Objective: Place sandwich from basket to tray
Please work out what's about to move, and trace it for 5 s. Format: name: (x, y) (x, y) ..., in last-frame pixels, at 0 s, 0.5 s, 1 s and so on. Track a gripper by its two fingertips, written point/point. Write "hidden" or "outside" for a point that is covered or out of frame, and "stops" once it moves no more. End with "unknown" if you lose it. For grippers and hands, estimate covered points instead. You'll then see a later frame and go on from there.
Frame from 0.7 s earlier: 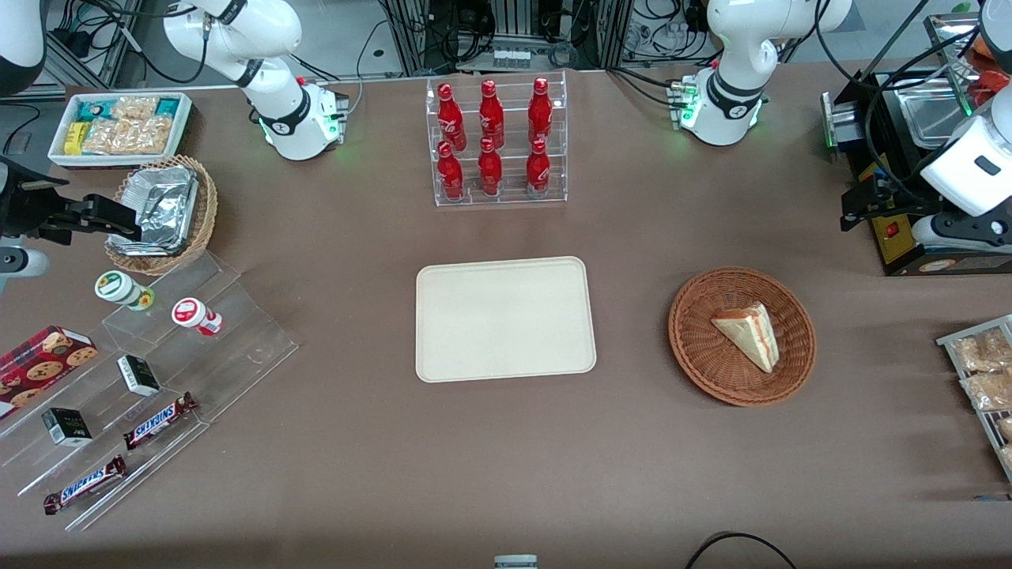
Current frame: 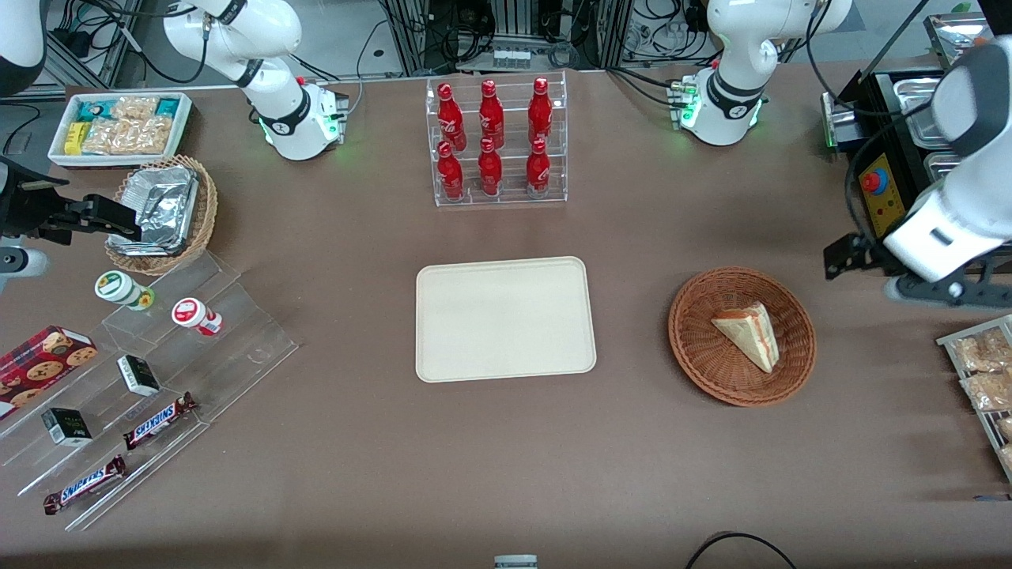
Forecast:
triangular sandwich: (751, 333) (751, 333) (751, 333) (751, 333) (751, 333) (751, 338) (709, 328) (660, 316) (574, 323) (512, 327) (496, 326)
gripper: (829, 275)/(892, 281) (797, 314)/(849, 308) (768, 324)/(808, 305) (751, 322)/(788, 303) (733, 327)/(767, 308) (737, 329)/(755, 319) (738, 320)/(748, 315) (671, 298)/(679, 296) (556, 293)/(564, 292) (496, 300)/(504, 299) (492, 304)/(499, 304)

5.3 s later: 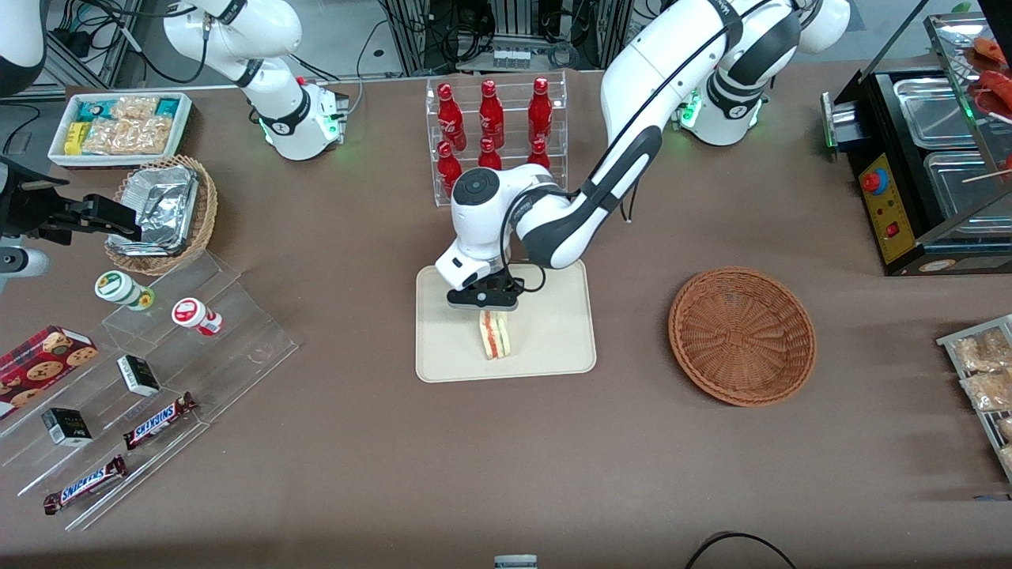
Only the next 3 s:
gripper: (490, 307)/(497, 307) (480, 307)/(504, 308) (476, 296)/(524, 292) (577, 285)/(632, 273) (704, 263)/(764, 257) (775, 250)/(838, 245) (801, 235)/(865, 231)

